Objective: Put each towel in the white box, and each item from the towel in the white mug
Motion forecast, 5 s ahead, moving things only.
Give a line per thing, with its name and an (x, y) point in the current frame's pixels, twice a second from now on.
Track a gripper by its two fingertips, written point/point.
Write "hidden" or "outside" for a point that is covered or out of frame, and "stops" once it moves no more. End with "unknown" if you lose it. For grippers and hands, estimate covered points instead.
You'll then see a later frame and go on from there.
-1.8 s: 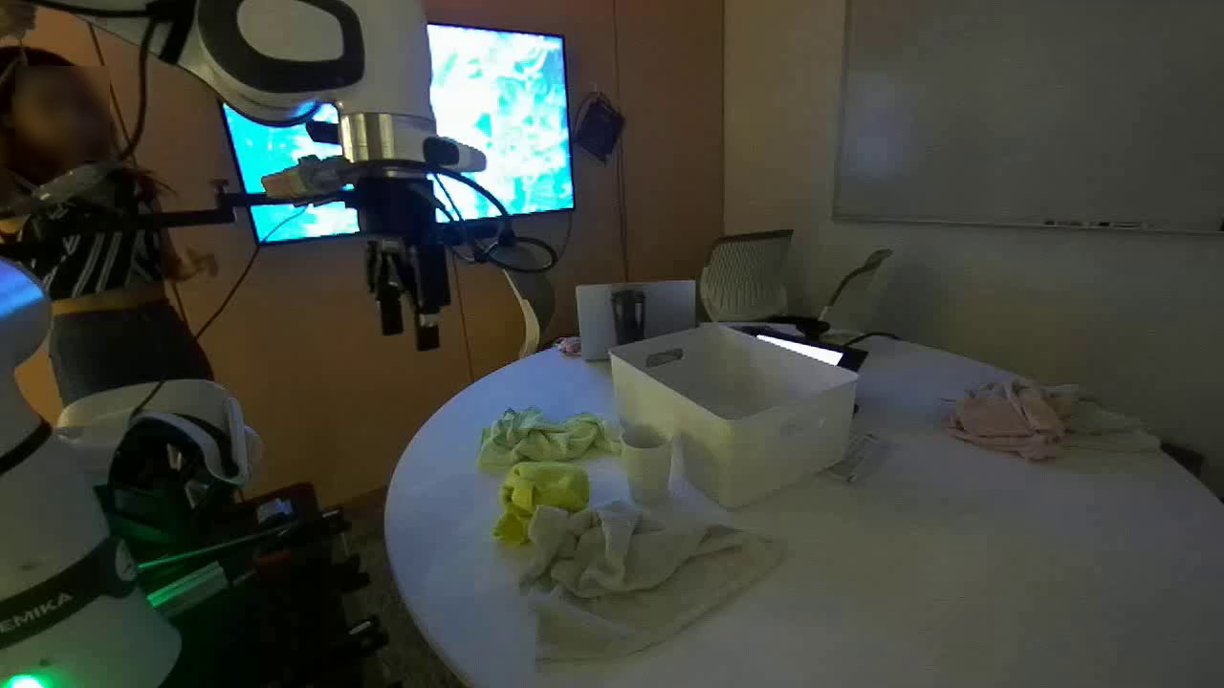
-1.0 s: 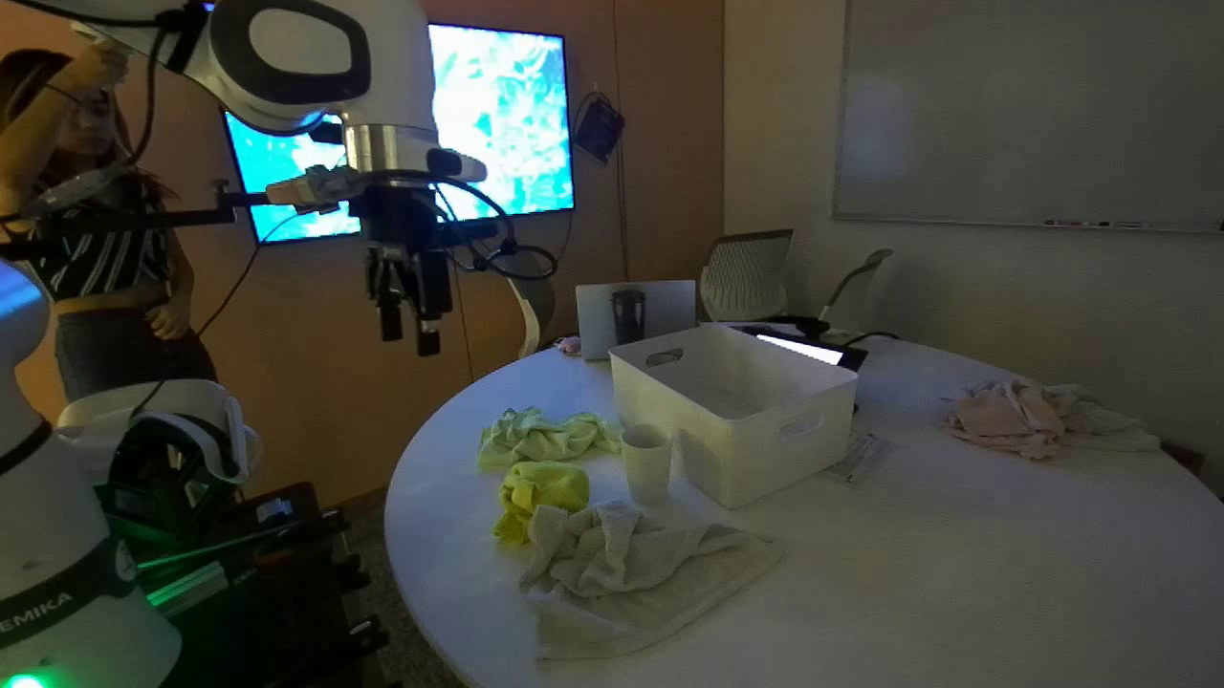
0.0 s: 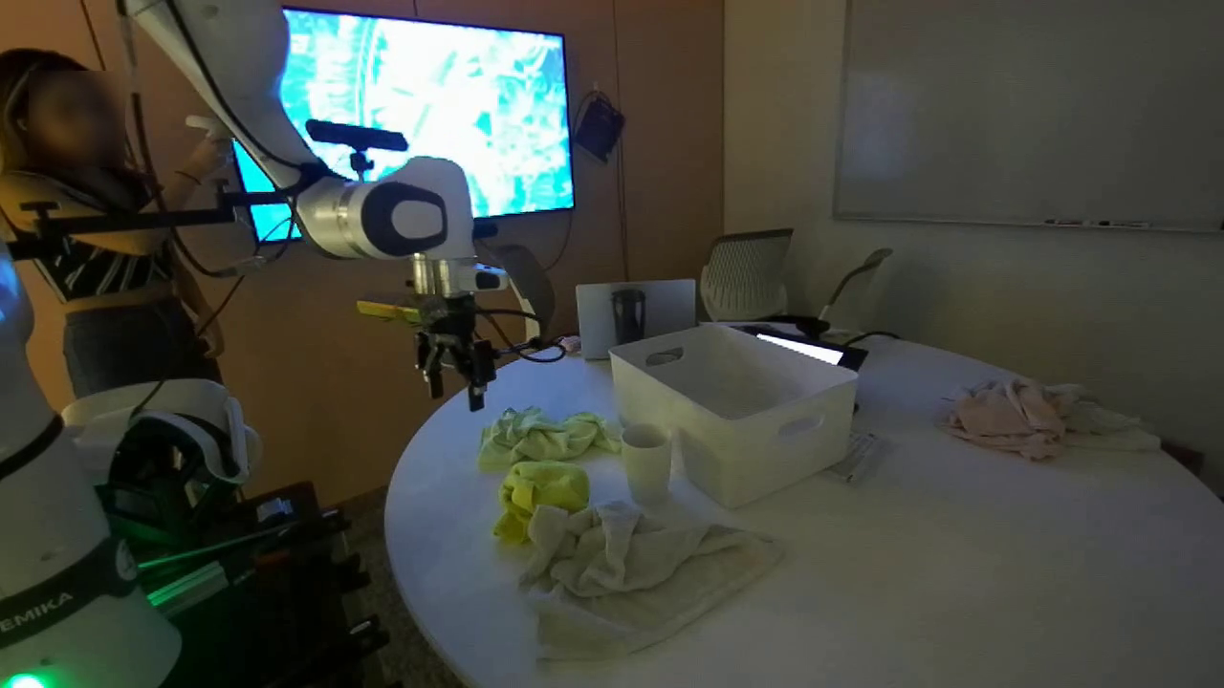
light green towel: (545, 438) (545, 438) (545, 438) (545, 438) (548, 438) (553, 438) (557, 438) (561, 436) (569, 410) (568, 383) (562, 357)
gripper: (477, 408)/(439, 399) (494, 423)/(459, 412) (511, 440)/(482, 426) (511, 448)/(484, 434) (520, 453)/(493, 439) (533, 452)/(508, 441) (534, 451)/(524, 447) (534, 435)/(530, 434) (555, 384)/(550, 385) (561, 320)/(557, 321) (549, 284)/(545, 286)

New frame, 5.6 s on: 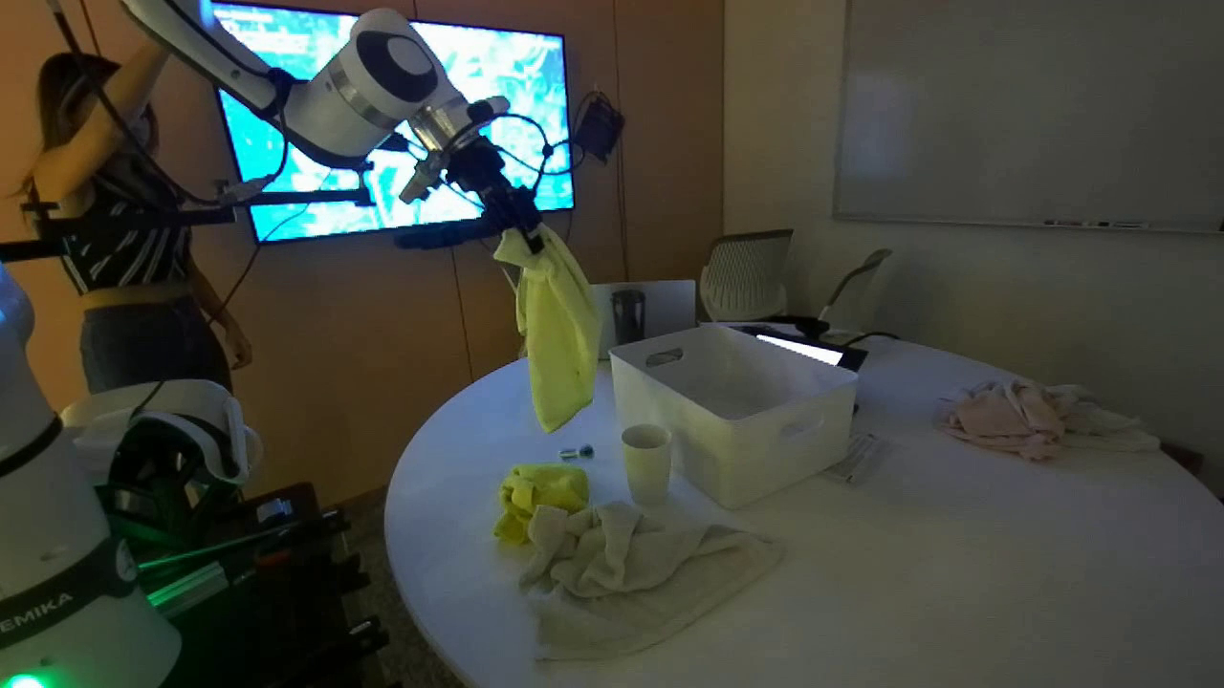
light green towel: (555, 327) (565, 298) (578, 285) (585, 272) (606, 271) (661, 305) (706, 343) (728, 386) (736, 407) stops
gripper: (543, 251)/(539, 252) (551, 221)/(548, 223) (564, 213)/(561, 214) (569, 202)/(566, 203) (595, 201)/(592, 202) (686, 250)/(683, 251) (721, 285)/(714, 285) (711, 308)/(684, 308) (701, 328)/(660, 328) (667, 346)/(620, 344) (614, 406)/(566, 395)

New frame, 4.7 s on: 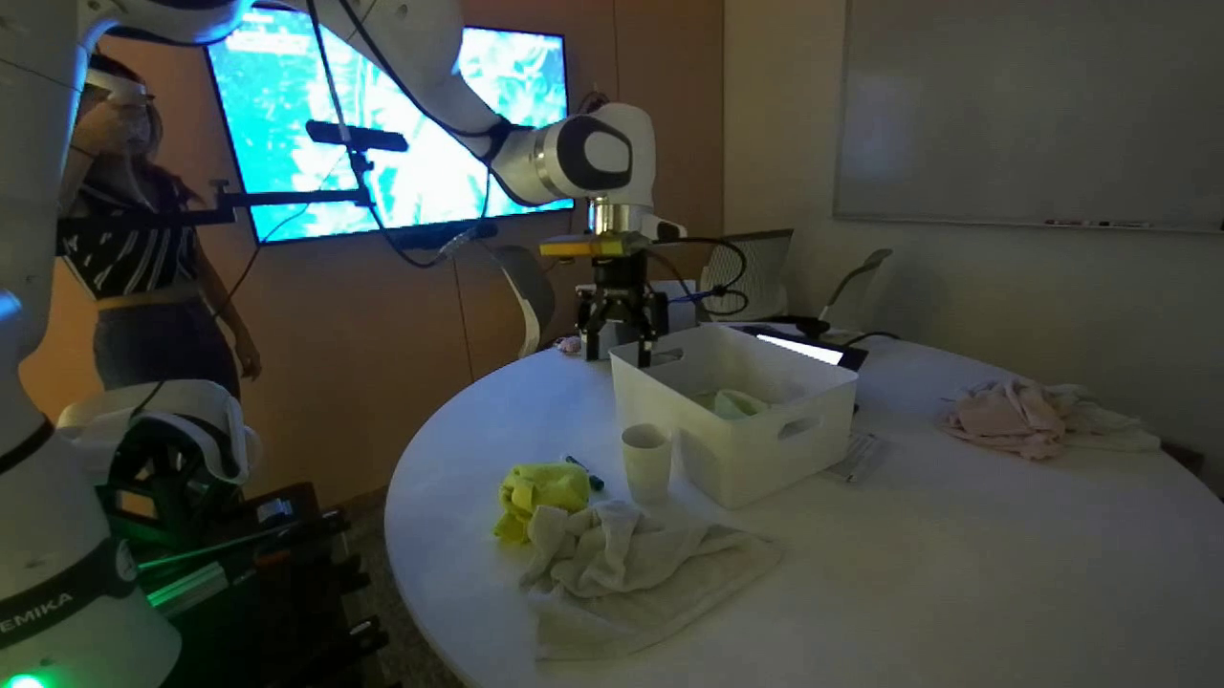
gripper: (645, 367)/(597, 361) (586, 441)/(542, 425) (563, 452)/(531, 431) (566, 439)/(546, 415) (562, 443)/(560, 413) (564, 453)/(572, 423) (569, 457)/(582, 428) (565, 470)/(585, 442) (568, 482)/(590, 455) (582, 489)/(608, 463) (589, 486)/(611, 466)

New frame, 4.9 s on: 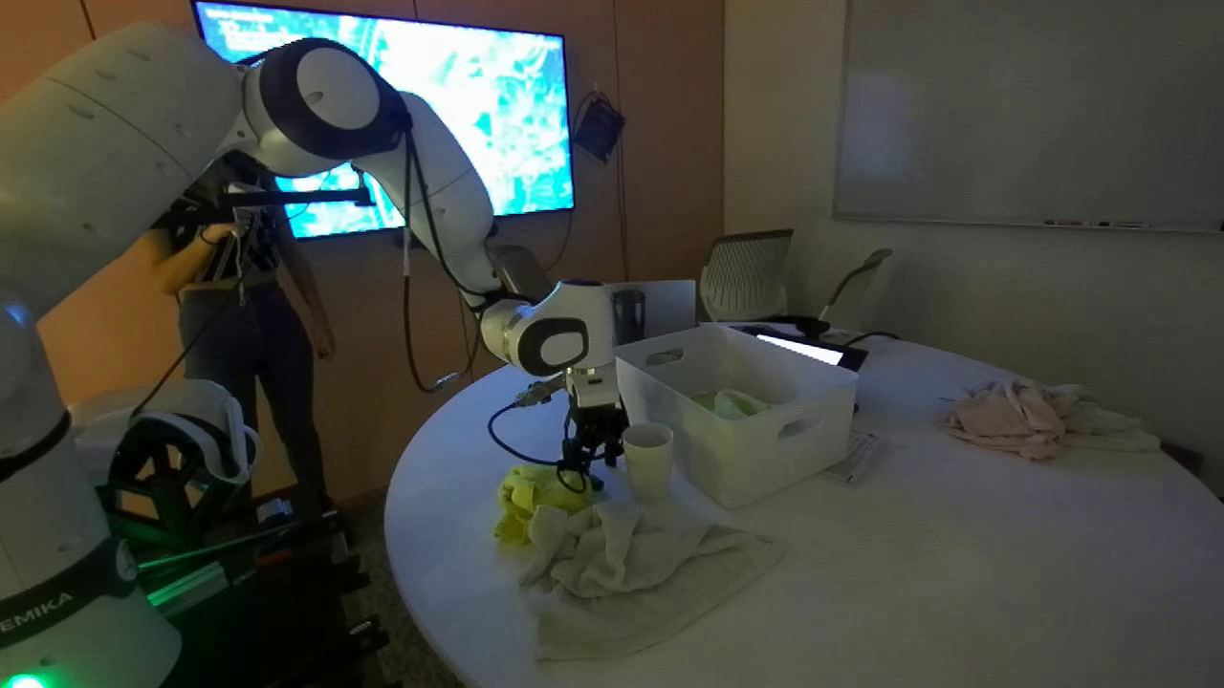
green-capped marker: (583, 472) (590, 472) (592, 462) (594, 440) (596, 419) (625, 406) (642, 416) (646, 434) (645, 432) (645, 427) (633, 455)
gripper: (587, 488)/(611, 466) (595, 477)/(603, 470) (592, 476)/(598, 471) (600, 462)/(603, 457) (603, 428)/(605, 422) (632, 411)/(634, 404) (661, 416)/(664, 408) (657, 441)/(661, 433) (657, 437)/(661, 428) (658, 429)/(661, 421) (652, 435)/(659, 411)

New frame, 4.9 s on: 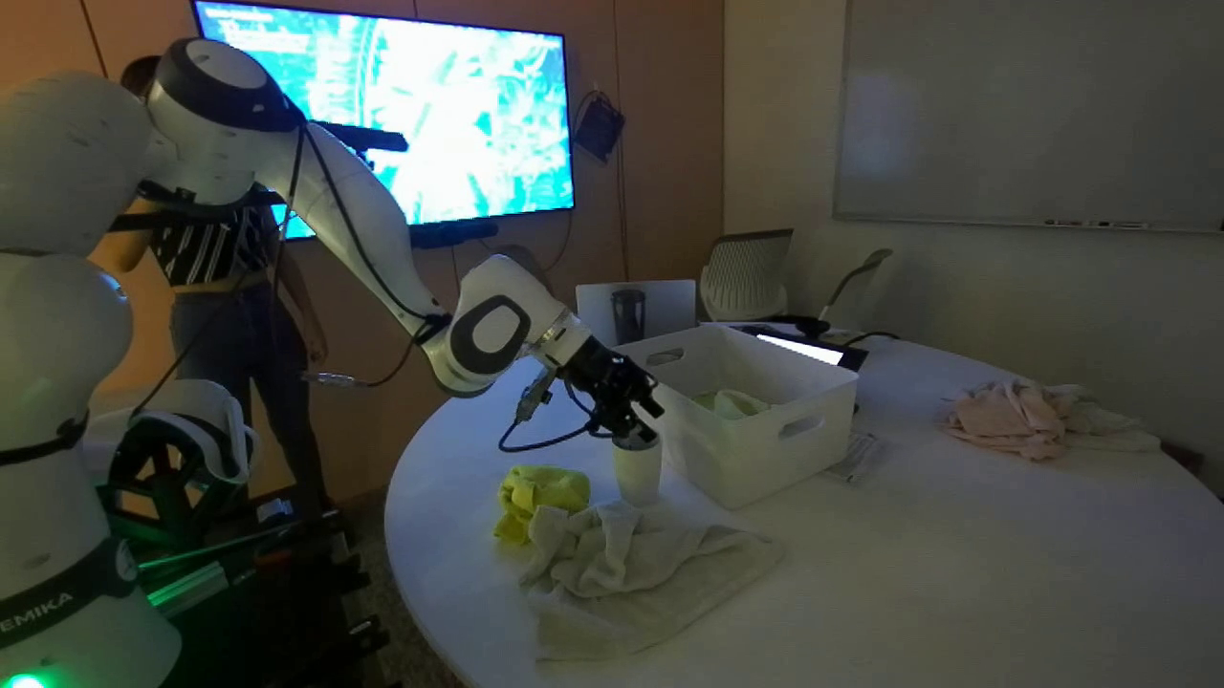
gripper: (652, 437)/(659, 415) (649, 406)/(650, 375) (620, 400)/(616, 374) (590, 441)/(590, 413) (573, 499)/(581, 464) (554, 550)/(563, 509) (553, 567)/(559, 524) (562, 558)/(561, 515) (550, 560)/(547, 516) (551, 586)/(551, 539) (563, 569)/(563, 549)

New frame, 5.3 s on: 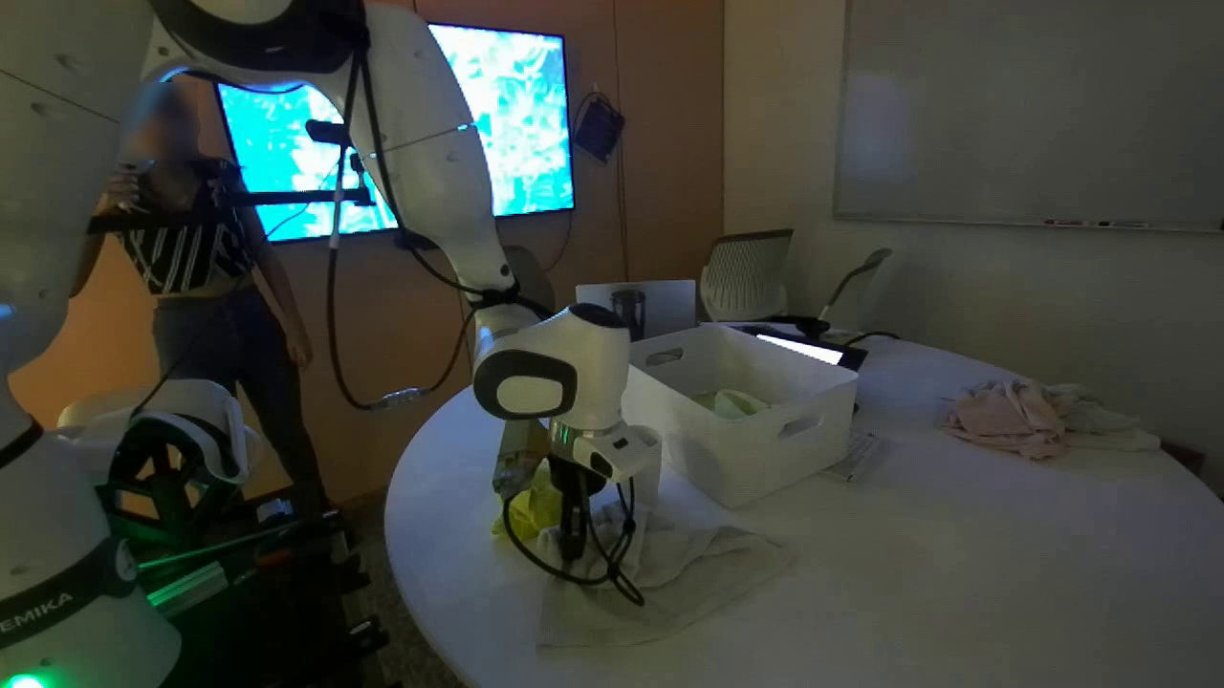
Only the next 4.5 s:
off-white towel: (648, 575) (657, 556) (649, 508) (628, 428) (628, 376) (637, 352) (656, 333) (678, 315) (667, 289) (667, 284)
black tape roll: hidden hidden hidden hidden (674, 547) (672, 592) (671, 600) (671, 600) (671, 609) (670, 618)
gripper: (568, 561)/(568, 550) (588, 523)/(587, 513) (601, 442)/(599, 434) (608, 361)/(605, 355) (604, 289)/(603, 285) (610, 260)/(610, 256) (620, 238)/(620, 234) (645, 217)/(648, 212) (639, 177)/(641, 173) (650, 197)/(649, 194)

